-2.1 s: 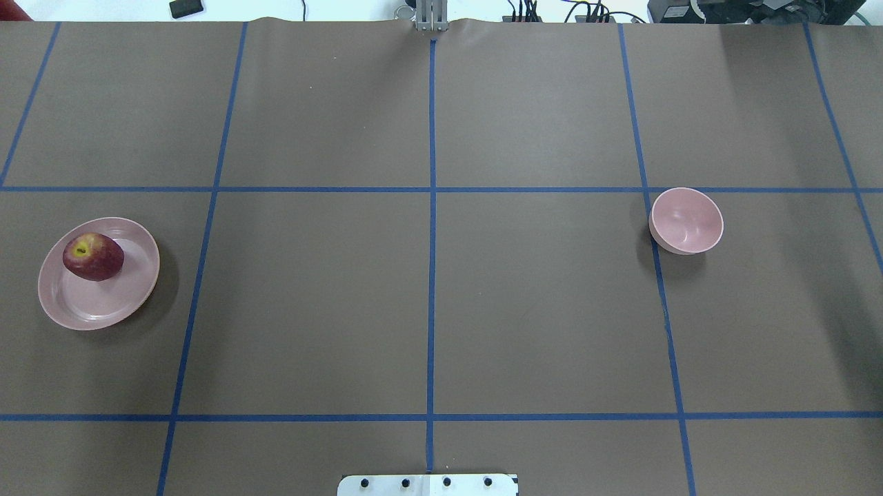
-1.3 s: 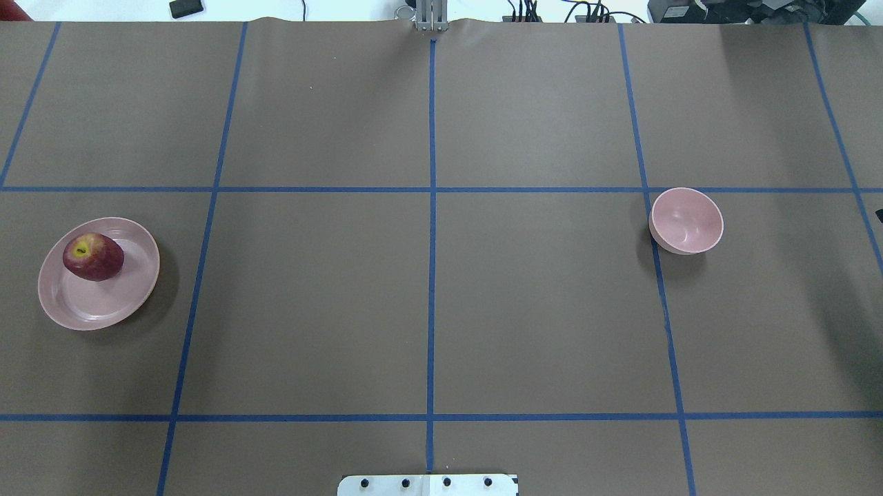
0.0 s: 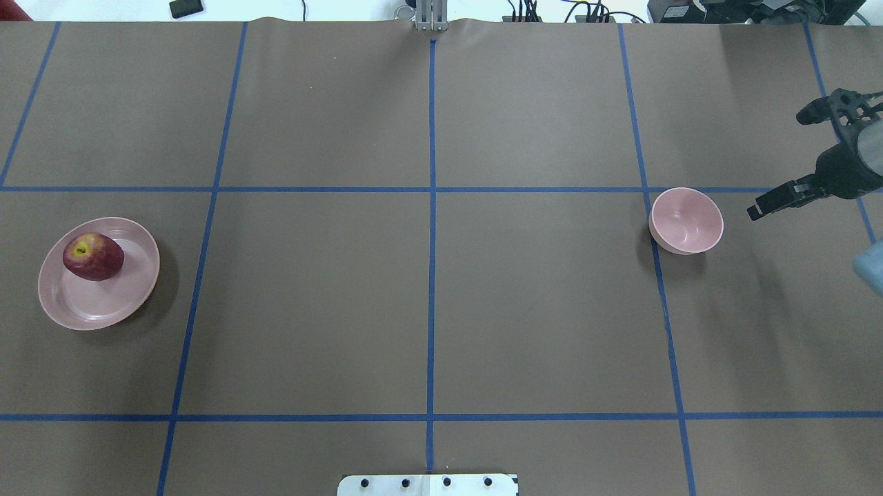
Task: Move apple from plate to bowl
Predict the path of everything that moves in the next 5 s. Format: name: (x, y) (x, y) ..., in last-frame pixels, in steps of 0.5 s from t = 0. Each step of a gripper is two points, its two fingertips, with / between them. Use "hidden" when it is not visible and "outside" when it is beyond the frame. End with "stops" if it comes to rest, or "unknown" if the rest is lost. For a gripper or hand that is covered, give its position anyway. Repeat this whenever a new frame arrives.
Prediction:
small pink bowl: (686, 222) (686, 222) (686, 222) (686, 222) (684, 225) (661, 224) (563, 206) (465, 188) (436, 181) stops
robot's left gripper: outside outside outside outside outside outside outside outside/(21, 236) (10, 245)/(64, 243) (45, 250)/(99, 248) (61, 252)/(114, 251)
robot's right gripper: (752, 215)/(793, 203) (733, 222)/(774, 211) (718, 220)/(758, 210) (699, 226)/(740, 218) (697, 229)/(718, 224) (696, 219)/(698, 219) (605, 193)/(607, 193) (495, 197)/(497, 197) (468, 193)/(470, 193) stops

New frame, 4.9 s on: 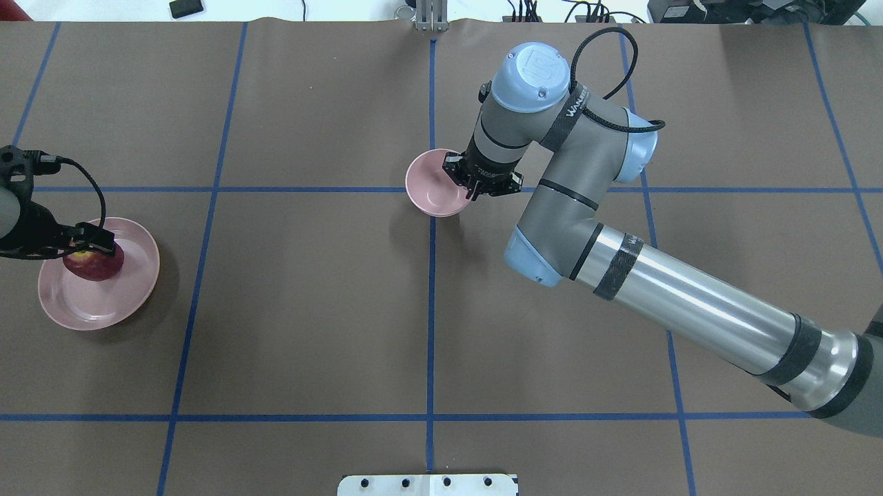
red apple: (94, 256) (94, 256) (94, 256) (95, 257) (109, 258) (252, 238) (407, 202) (445, 184) (448, 187) stops
robot's left gripper: (60, 251)/(114, 250) (64, 252)/(118, 251) (69, 254)/(122, 253) (74, 257)/(121, 257) (87, 256)/(133, 254) (229, 241)/(278, 234) (382, 205)/(427, 194) (424, 182)/(466, 172) (428, 189)/(469, 181) stops
robot's right gripper: (471, 195)/(473, 195) (456, 188)/(487, 197) (479, 167)/(527, 185) (539, 168)/(587, 185) (622, 185)/(671, 195) (725, 197)/(775, 195) (802, 205)/(851, 195) stops

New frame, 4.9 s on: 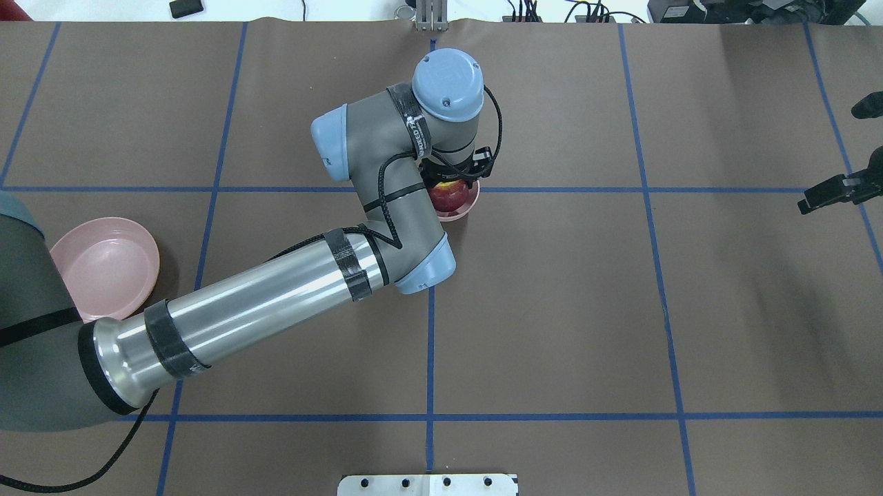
robot's left gripper: (427, 193)/(467, 184) (428, 192)/(468, 184) (423, 190)/(469, 180) (420, 188)/(470, 176) (282, 203)/(337, 204) (66, 188)/(121, 205) outside outside outside outside outside
robot's right gripper: (803, 208)/(851, 199) (802, 208)/(851, 199) (802, 207)/(850, 198) (802, 207)/(851, 198) (822, 194)/(871, 184) (857, 180)/outside (877, 175)/outside outside stops

